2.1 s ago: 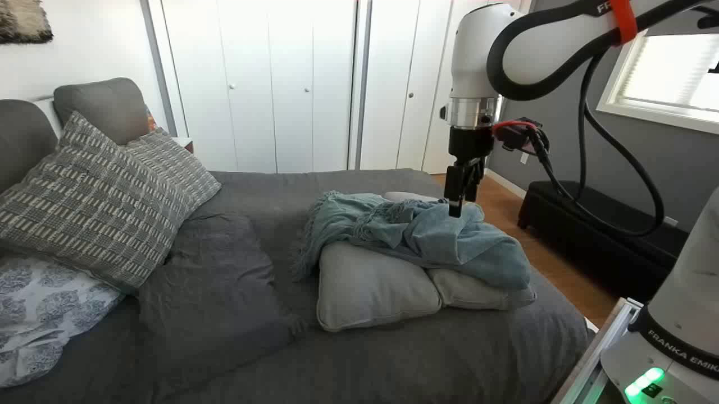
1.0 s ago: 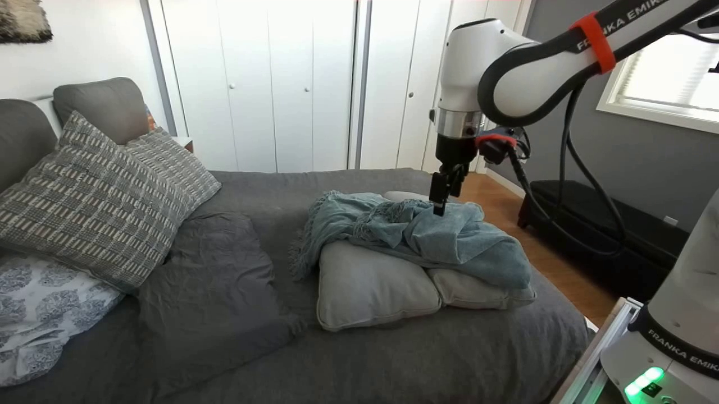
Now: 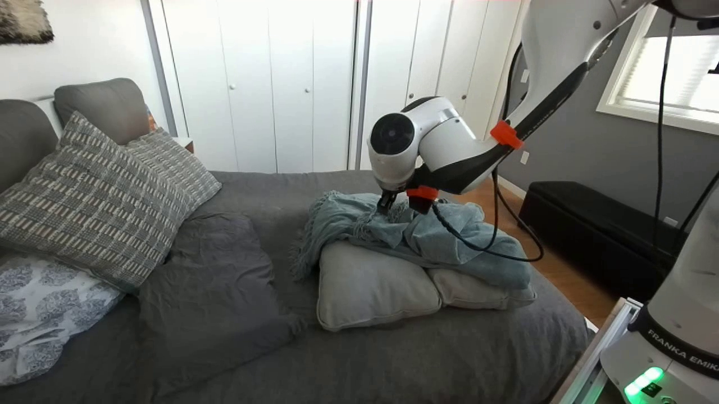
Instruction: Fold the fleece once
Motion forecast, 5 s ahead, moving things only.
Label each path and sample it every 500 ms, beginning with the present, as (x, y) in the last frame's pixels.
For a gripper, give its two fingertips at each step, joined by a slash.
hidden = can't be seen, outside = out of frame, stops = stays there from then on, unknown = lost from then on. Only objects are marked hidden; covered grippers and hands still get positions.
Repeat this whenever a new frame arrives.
teal fringed fleece blanket: (413, 233) (413, 233) (413, 233) (413, 233) (413, 233) (413, 233) (413, 233) (413, 233) (413, 231) (411, 222) (402, 210)
gripper: (399, 178)/(386, 206) (395, 186)/(382, 213) (393, 201)/(382, 227) (379, 220)/(369, 245) (367, 229)/(359, 254) (360, 225)/(353, 249) (357, 224)/(352, 243) (356, 233)/(355, 239) (356, 220)/(355, 221) (359, 158)/(358, 160) (346, 122)/(345, 123)

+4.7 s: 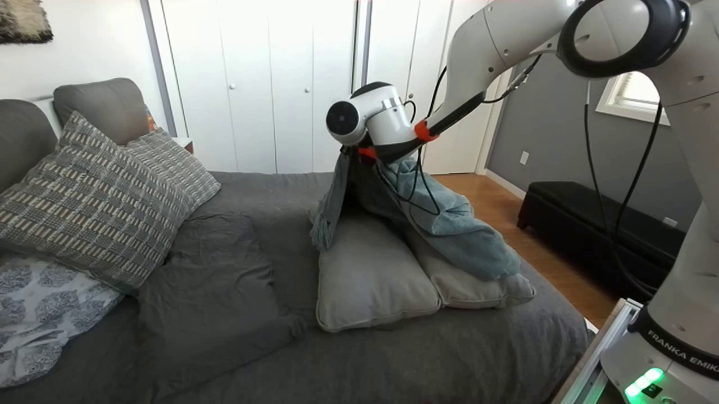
teal fringed fleece blanket: (409, 215) (396, 206) (395, 204) (362, 172) (342, 181) (339, 204) (346, 214) (349, 215) stops
gripper: (356, 136)/(355, 138) (344, 119)/(343, 120) (344, 116)/(343, 118) (347, 55)/(346, 57) (338, 40)/(337, 41) (361, 130)/(360, 132) (404, 160)/(403, 161) (412, 166)/(411, 167) (411, 171)/(410, 173) (415, 198)/(413, 198) (409, 189)/(400, 191)

